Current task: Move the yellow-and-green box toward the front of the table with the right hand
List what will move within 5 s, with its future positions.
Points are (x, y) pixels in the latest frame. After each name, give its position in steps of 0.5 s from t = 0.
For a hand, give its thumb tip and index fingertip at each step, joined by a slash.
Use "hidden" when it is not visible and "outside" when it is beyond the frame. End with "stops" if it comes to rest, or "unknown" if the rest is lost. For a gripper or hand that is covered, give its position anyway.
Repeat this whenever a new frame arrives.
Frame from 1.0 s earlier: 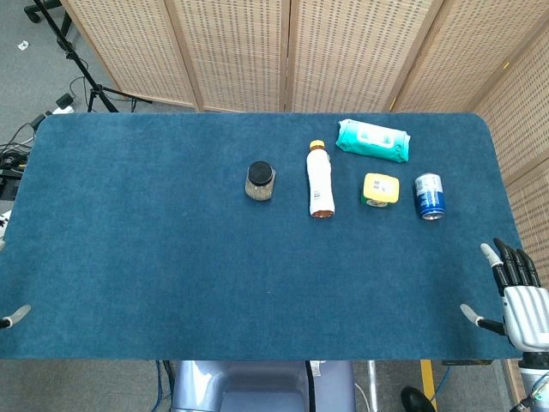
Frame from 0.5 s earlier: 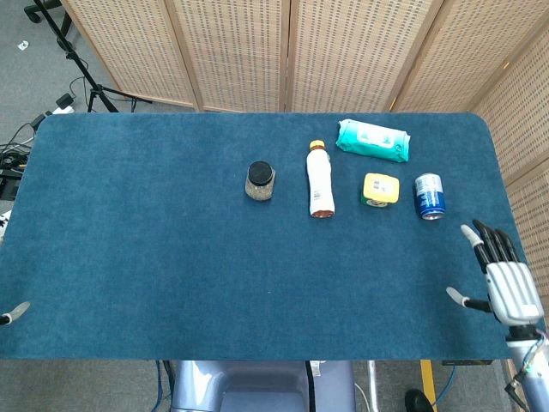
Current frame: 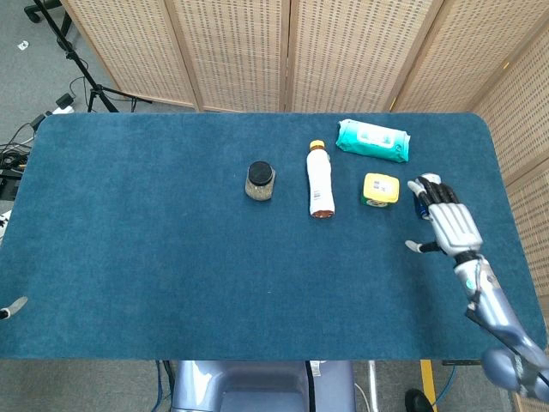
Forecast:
yellow-and-green box: (380, 190) (380, 190) (380, 190) (382, 193) (390, 207) (404, 244) (398, 269) (395, 274) (395, 274) (393, 273) (385, 275)
left hand: (26, 298)/(0, 237) (28, 292)/(1, 231) (33, 288)/(9, 229) (38, 286)/(17, 226) (41, 289)/(20, 227) (40, 293)/(19, 230) stops
right hand: (407, 242)/(409, 182) (383, 217)/(384, 163) (372, 208)/(373, 159) (368, 208)/(371, 170) (379, 225)/(377, 183) (395, 263)/(387, 220) (393, 288)/(378, 243) (394, 295)/(375, 240) (411, 300)/(389, 247) (411, 297)/(393, 254) (394, 291)/(381, 258)

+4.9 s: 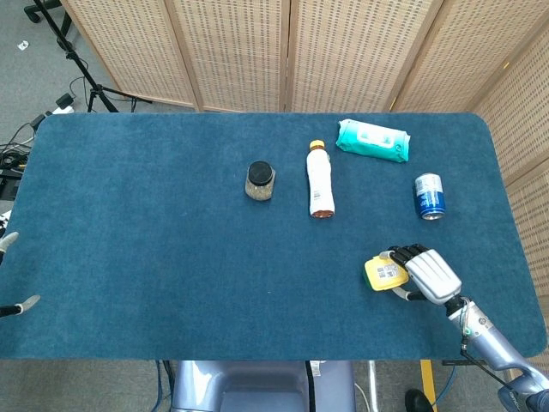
yellow-and-green box: (385, 272) (384, 288) (385, 296) (380, 292) (377, 288) (377, 288) (376, 285) (379, 285) (388, 294) (385, 289) (383, 277)
right hand: (394, 288)/(381, 256) (395, 302)/(379, 267) (395, 304)/(378, 269) (398, 295)/(382, 244) (398, 304)/(377, 249) (385, 312)/(360, 261) (378, 305)/(360, 266) (382, 304)/(365, 265) (389, 309)/(372, 271) (386, 297)/(371, 260) (385, 288)/(371, 233)

